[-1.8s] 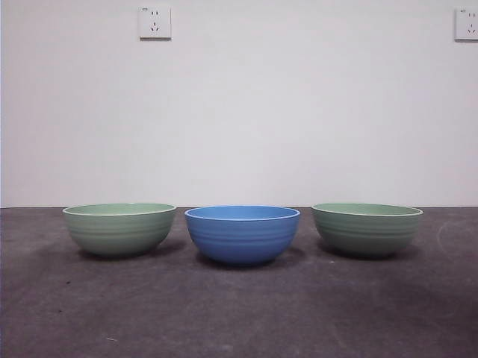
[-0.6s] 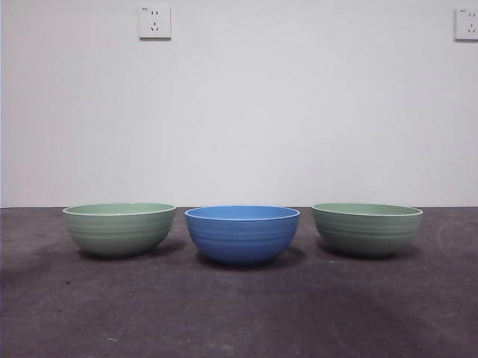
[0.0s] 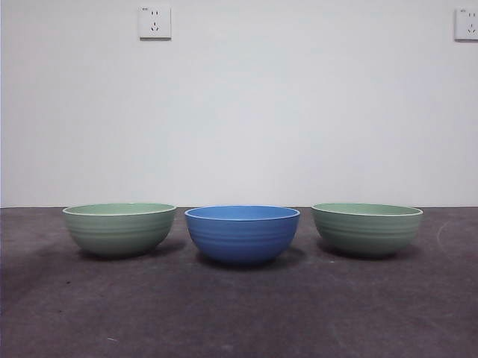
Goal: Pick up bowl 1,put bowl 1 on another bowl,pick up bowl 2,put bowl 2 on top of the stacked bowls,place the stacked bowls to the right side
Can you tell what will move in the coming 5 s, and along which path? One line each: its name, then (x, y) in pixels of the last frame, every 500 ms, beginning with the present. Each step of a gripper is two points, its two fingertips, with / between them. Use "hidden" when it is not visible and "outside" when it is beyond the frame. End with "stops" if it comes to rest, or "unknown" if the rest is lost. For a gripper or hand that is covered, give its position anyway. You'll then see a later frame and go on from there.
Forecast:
green bowl: (367, 230) (367, 230) (367, 230) (367, 230) (367, 230) (367, 230) (370, 227) (363, 189) (289, 141) (242, 189) (242, 215)
right gripper: outside outside outside (468, 32)/(477, 57) (418, 123)/(472, 147) (393, 191)/(458, 211) (405, 217)/(437, 224) (405, 189)/(416, 188) (331, 141)/(340, 139) (284, 184)/(293, 182) (274, 199)/(302, 202)

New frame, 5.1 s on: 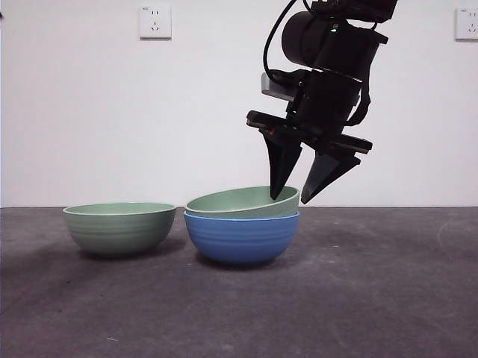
green bowl: (119, 230) (119, 230) (119, 230) (119, 228) (117, 190) (210, 169) (239, 195) (241, 203) stops
left gripper: outside outside (50, 204)/(99, 197) (66, 216)/(77, 217) (69, 178)/(77, 182) (159, 161)/(168, 165) (188, 188)/(196, 192) (175, 187)/(207, 182) (129, 18)/(166, 0) outside outside
right gripper: (273, 199)/(303, 203) outside outside outside outside outside outside outside (308, 46)/(371, 75) (258, 194)/(317, 214) (266, 210)/(301, 229)

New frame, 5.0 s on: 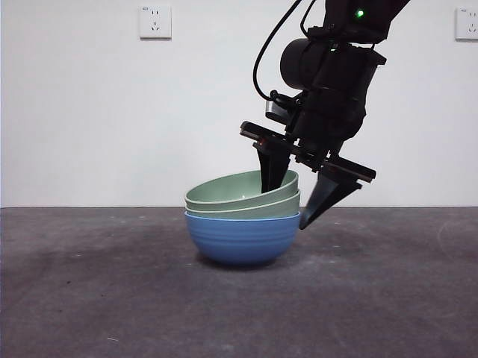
green bowl: (242, 216) (238, 212) (333, 179) (358, 201) (372, 212) stops
green bowl: (241, 203) (238, 200) (333, 168) (358, 190) (372, 201) stops
blue bowl: (242, 235) (238, 231) (332, 196) (358, 217) (372, 228) stops
right gripper: (265, 210)/(301, 229) (278, 212)/(296, 219) (367, 174)/(388, 179) (394, 196)/(413, 203) (396, 209)/(431, 222) (395, 131)/(450, 149) outside outside outside outside outside

